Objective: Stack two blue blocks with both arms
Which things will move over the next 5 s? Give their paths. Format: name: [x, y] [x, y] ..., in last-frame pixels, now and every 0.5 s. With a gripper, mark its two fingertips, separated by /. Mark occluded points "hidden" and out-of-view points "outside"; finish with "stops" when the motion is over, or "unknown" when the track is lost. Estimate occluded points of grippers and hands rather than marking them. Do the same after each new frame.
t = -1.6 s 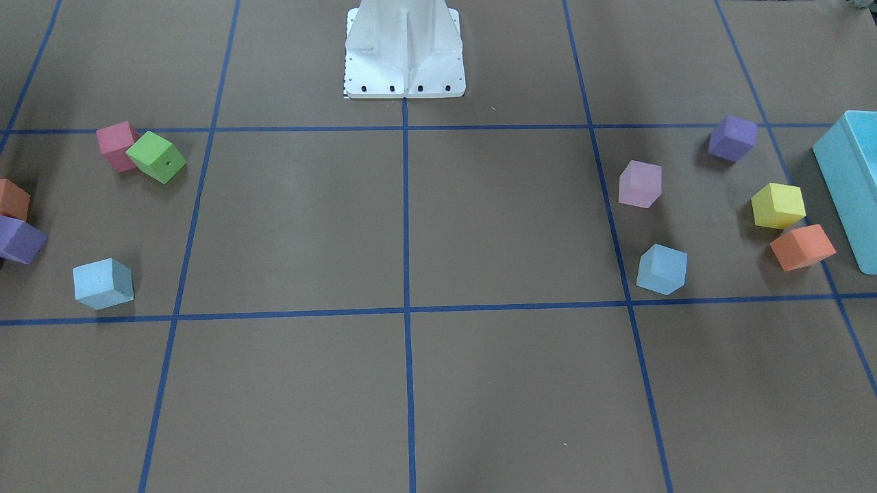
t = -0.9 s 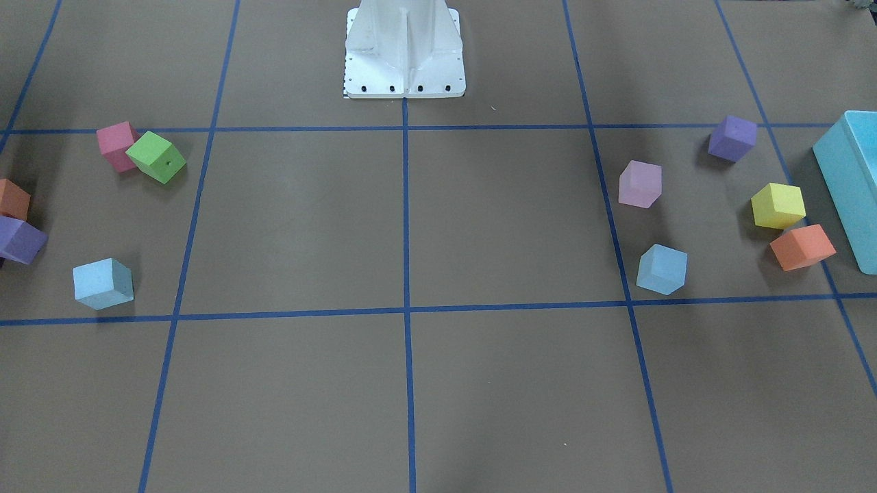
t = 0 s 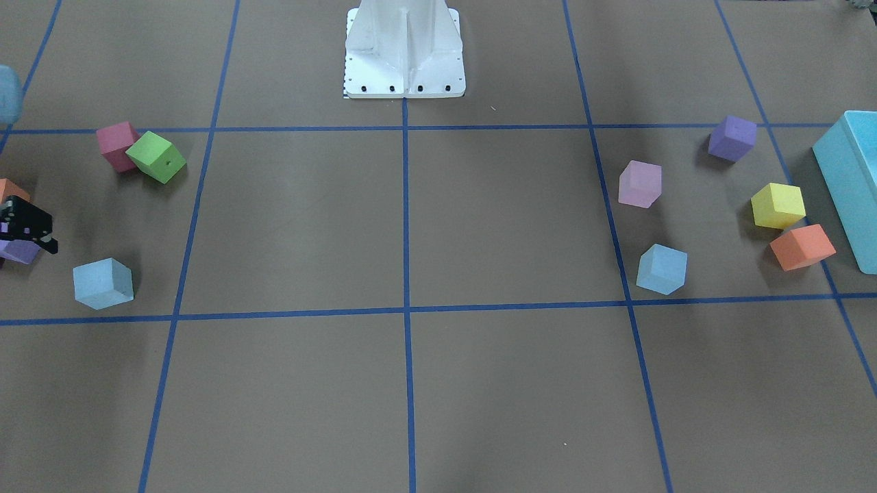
light blue block: [103, 283] [103, 283] [103, 283] [115, 284] [153, 285] [192, 287] [257, 270] [340, 241] [407, 218] stops
robot's right gripper: [48, 250]/outside [98, 271]/[39, 290] [116, 278]/[59, 293] [129, 278]/[75, 294] [129, 282]/[94, 292] [178, 290]/[142, 301] [320, 259]/[285, 261] [414, 224]/[382, 221] [420, 218]/[390, 217] [421, 222]/[392, 223] [431, 220]/[392, 222]

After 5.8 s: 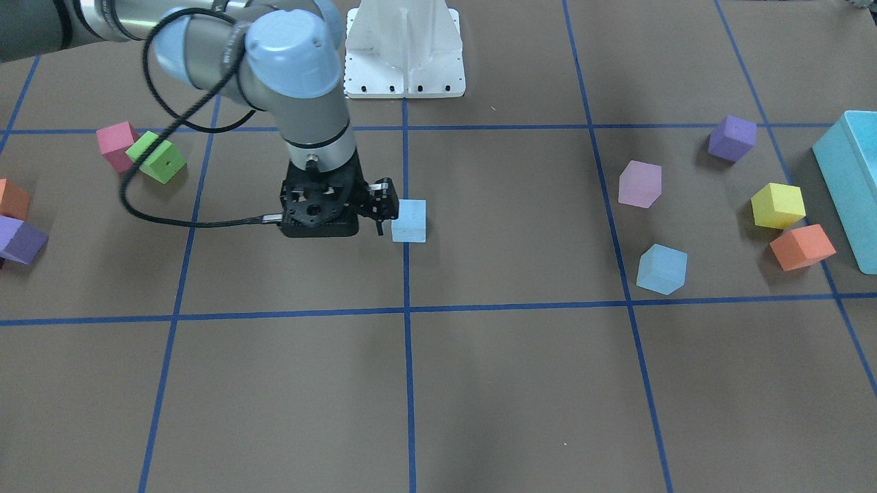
light blue block: [662, 268] [662, 268] [662, 268] [662, 268] [662, 268] [662, 268] [662, 268] [656, 268] [646, 266] [608, 256] [522, 230]
robot's left gripper: outside outside outside [811, 250]/[757, 223] [719, 260]/[670, 241] [708, 270]/[659, 254] [694, 275]/[646, 261] [685, 278]/[638, 265] [670, 282]/[640, 272] [631, 270]/[600, 262] [523, 233]/[492, 230]
robot's right gripper: [379, 232]/[321, 233] [209, 262]/[141, 268] [3, 256]/outside outside outside stops

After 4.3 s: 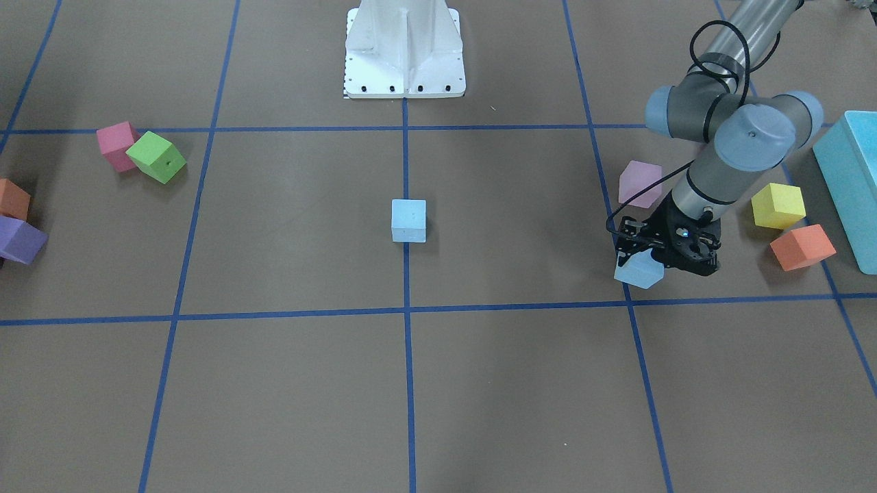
light blue block: [640, 266] [555, 240] [469, 214] [409, 197] [408, 200] [407, 203] [407, 206] stops
robot's left gripper: [653, 275]/[623, 266] [566, 249]/[534, 245] [466, 205]/[435, 205] [418, 201]/[387, 201] [422, 206]/[392, 205] [423, 209]/[393, 208] [422, 212]/[393, 211] [421, 218]/[392, 216] [424, 221]/[395, 220] [436, 220]/[390, 218] [441, 204]/[388, 199]

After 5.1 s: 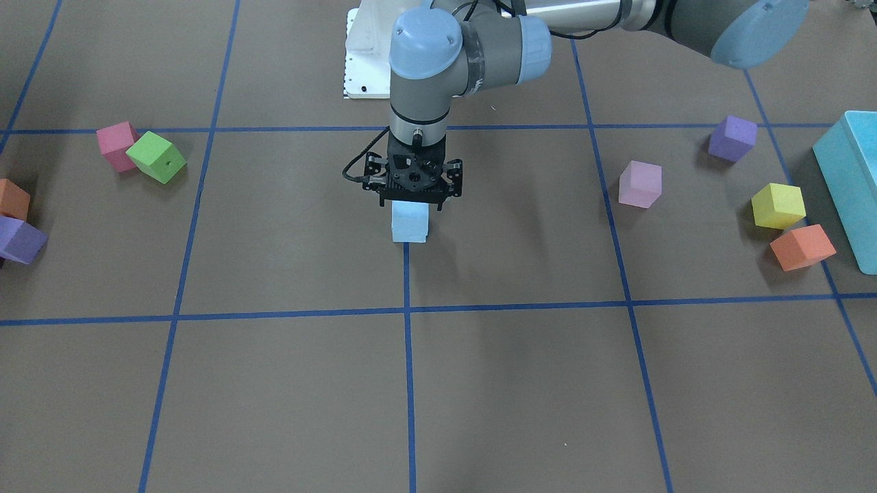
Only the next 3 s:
robot's left gripper: [452, 197]/[396, 192] [609, 219]/[548, 206] [836, 230]/[771, 212] outside/[872, 205] outside outside outside

